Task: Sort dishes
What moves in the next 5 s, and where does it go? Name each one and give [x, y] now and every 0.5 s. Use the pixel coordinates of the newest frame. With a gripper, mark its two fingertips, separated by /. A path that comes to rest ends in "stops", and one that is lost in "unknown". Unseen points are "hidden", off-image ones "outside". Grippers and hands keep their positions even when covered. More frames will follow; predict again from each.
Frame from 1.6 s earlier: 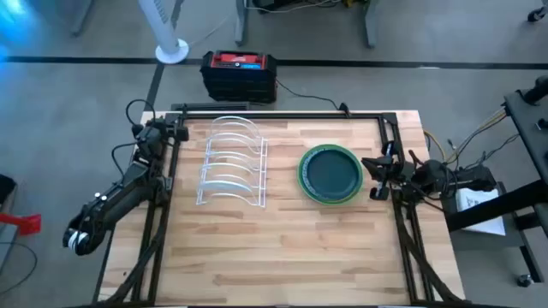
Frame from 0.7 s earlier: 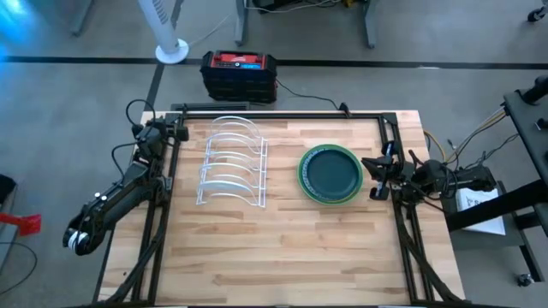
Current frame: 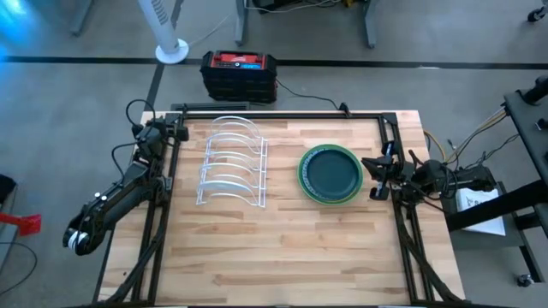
robot's left gripper: [164, 117]/[168, 117] [164, 117]/[168, 117] [164, 117]/[168, 117] [164, 117]/[168, 117] [164, 117]/[168, 117] [166, 112]/[170, 112] [164, 86]/[168, 87] [170, 85]/[172, 89] [167, 95]/[165, 100] [173, 95]/[171, 101] [201, 111]/[199, 116]

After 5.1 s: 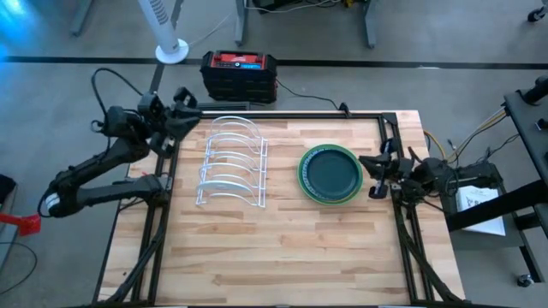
robot's left gripper: [204, 114]/[202, 120] [234, 126]/[232, 131] [256, 141]/[257, 147] [266, 160]/[268, 166] [264, 179]/[266, 184] [253, 185]/[256, 190] [248, 185]/[252, 190] [243, 183]/[246, 188] stops
robot's right gripper: [357, 160]/[357, 159] [345, 163]/[345, 162] [347, 162]/[348, 161] [347, 164]/[347, 163] [347, 172]/[347, 171] [341, 186]/[341, 185] [337, 192]/[337, 187] [335, 198]/[336, 188] [335, 199]/[335, 191] [335, 195]/[335, 194] [333, 193]/[333, 193]

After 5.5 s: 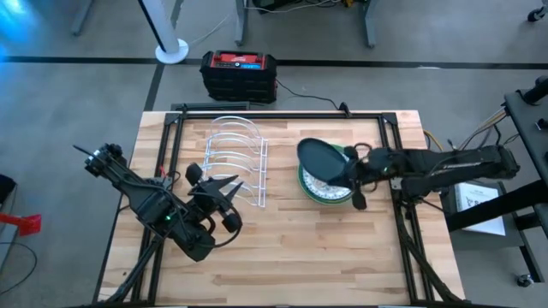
dark teal plate: [323, 160] [302, 145] [290, 133] [278, 123] [267, 117] [257, 115] [252, 118] [252, 125] [252, 129] stops
robot's left gripper: [238, 174]/[242, 179] [230, 166]/[234, 171] [228, 164]/[232, 168] [223, 157]/[227, 162] [220, 154]/[224, 159] [214, 148]/[218, 153] stops
robot's right gripper: [328, 182]/[328, 182] [320, 160]/[320, 160] [310, 139]/[310, 139] [297, 127]/[297, 127] [288, 126]/[288, 126] [277, 121]/[277, 121] [271, 124]/[271, 124] [268, 127]/[268, 127] [266, 131]/[266, 131] stops

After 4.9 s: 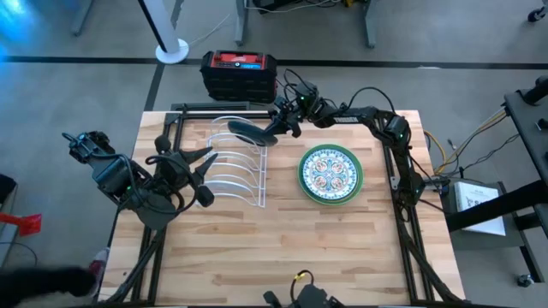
dark teal plate: [253, 133] [251, 133] [249, 133] [246, 133] [239, 134] [230, 135] stops
robot's left gripper: [213, 148]/[218, 152] [212, 146]/[217, 151] [212, 146]/[217, 151] [212, 146]/[217, 151] [212, 146]/[217, 151] [212, 146]/[217, 151] [212, 146]/[217, 151] [216, 149]/[220, 154] [225, 157]/[230, 161] [244, 172]/[248, 177] [254, 183]/[257, 188]
robot's right gripper: [263, 134]/[263, 134] [262, 134]/[261, 133] [262, 133]/[260, 131] [262, 131]/[259, 128] [263, 127]/[259, 124] [264, 128]/[261, 126] [271, 123]/[267, 121] [284, 127]/[281, 120] [302, 137]/[300, 129] [325, 147]/[324, 139] [332, 151]/[336, 145]

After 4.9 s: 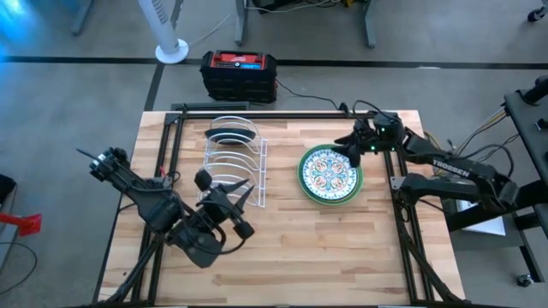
robot's left gripper: [251, 181]/[255, 186] [269, 190]/[273, 195] [293, 187]/[296, 191] [300, 181]/[303, 185] [307, 184]/[309, 187] [316, 186]/[318, 190] [316, 189]/[318, 192] stops
robot's right gripper: [332, 149]/[335, 143] [337, 155]/[342, 150] [346, 156]/[351, 151] [346, 159]/[352, 155] [345, 159]/[352, 154] [344, 160]/[351, 155] [345, 161]/[351, 156] [342, 162]/[348, 157] [340, 163]/[346, 158] [338, 164]/[344, 159] [336, 164]/[341, 159]

